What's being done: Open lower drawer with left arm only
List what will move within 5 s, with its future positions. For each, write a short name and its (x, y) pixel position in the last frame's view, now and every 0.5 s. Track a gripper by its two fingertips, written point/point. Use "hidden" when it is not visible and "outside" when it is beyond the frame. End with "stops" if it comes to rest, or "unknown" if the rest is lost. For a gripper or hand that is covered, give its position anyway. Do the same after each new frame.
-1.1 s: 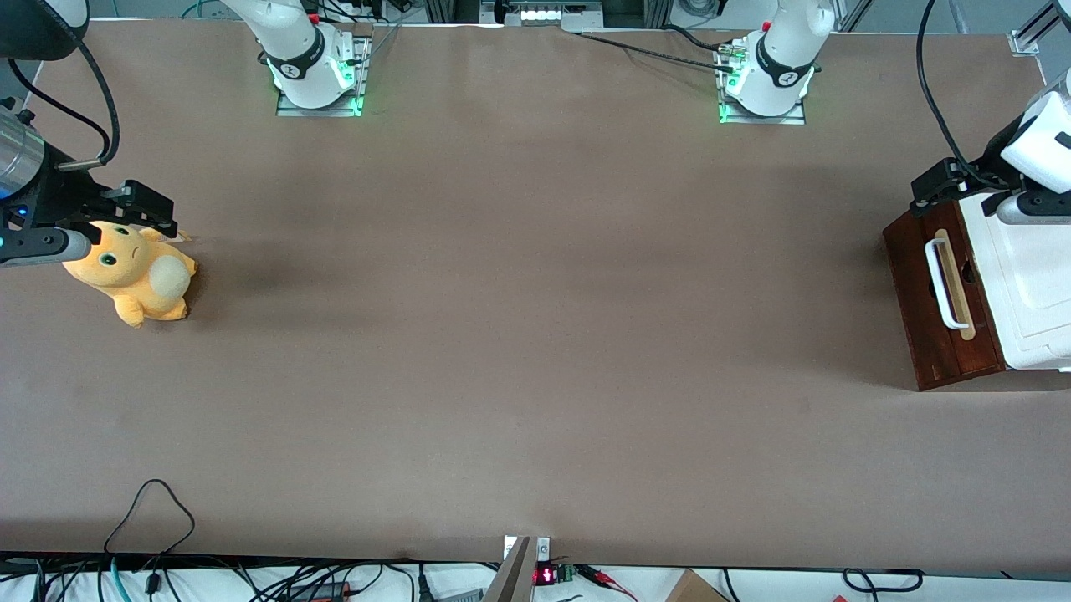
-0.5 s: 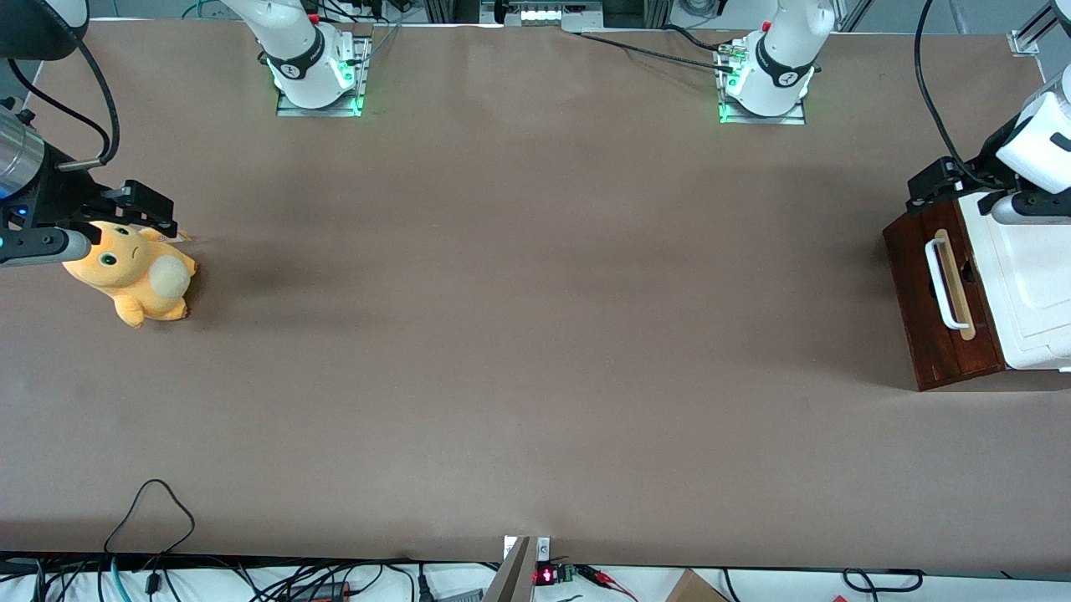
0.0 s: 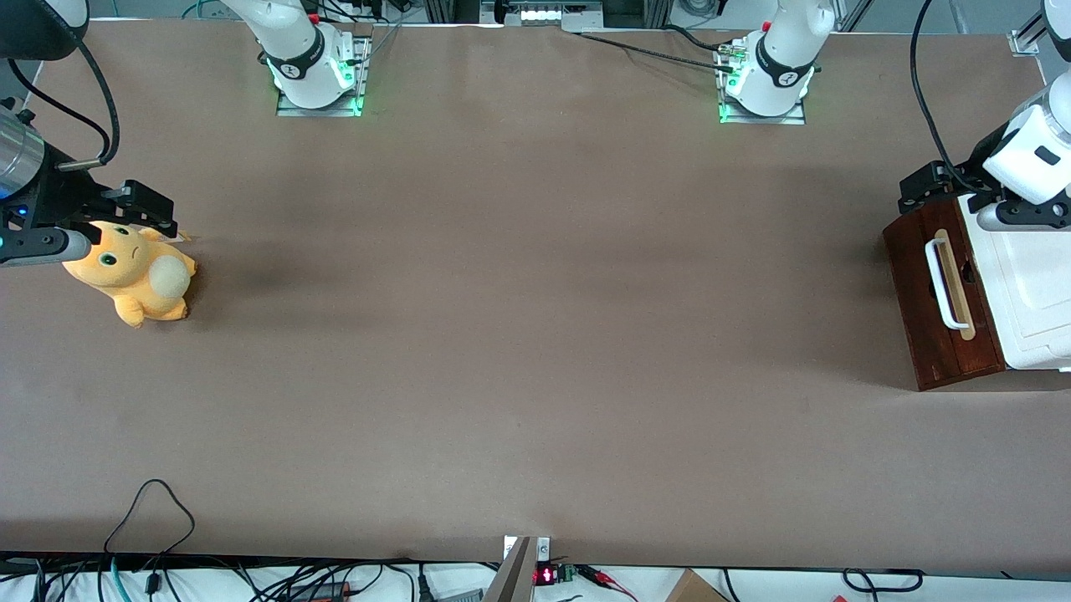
gripper: (902, 208)/(967, 208) (920, 234)/(991, 225) (919, 259)/(980, 243) (926, 263)/(969, 247) (902, 266)/(935, 249) (916, 266)/(948, 250) (929, 270)/(955, 257) (936, 273)/(954, 265) (942, 280)/(960, 272) stops

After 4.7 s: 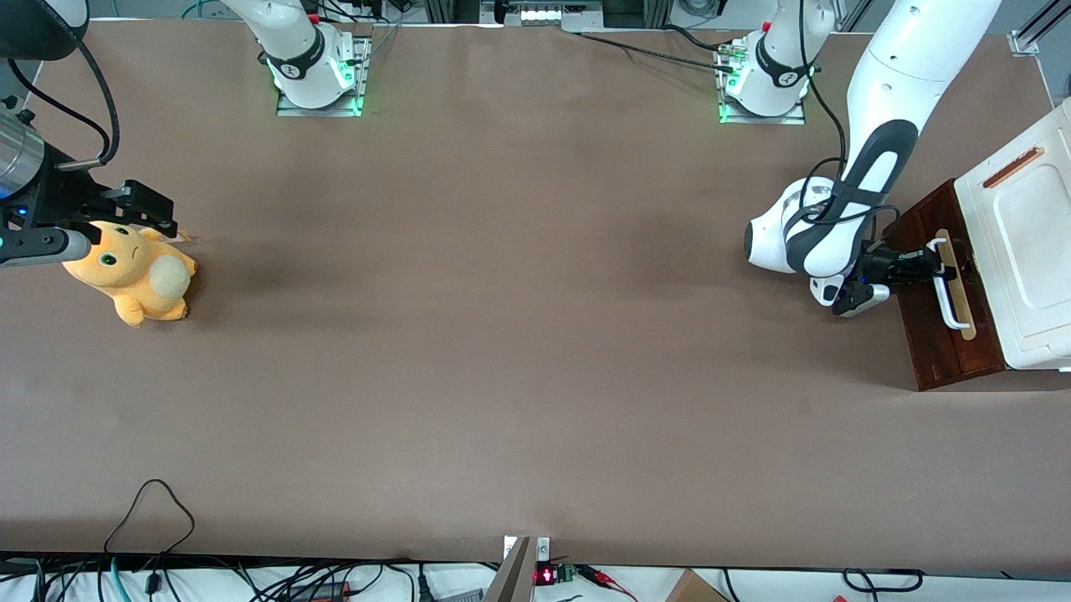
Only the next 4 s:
dark wooden drawer with white handle: (1001, 283) (992, 283) (959, 284) (931, 286) stops
gripper: (950, 278)/(957, 274) (945, 279)/(952, 276) (905, 283)/(912, 280) (875, 284)/(882, 281) (854, 296)/(878, 286) (835, 285)/(882, 269) (829, 253)/(894, 241) (869, 230)/(936, 229) (898, 219)/(964, 224)

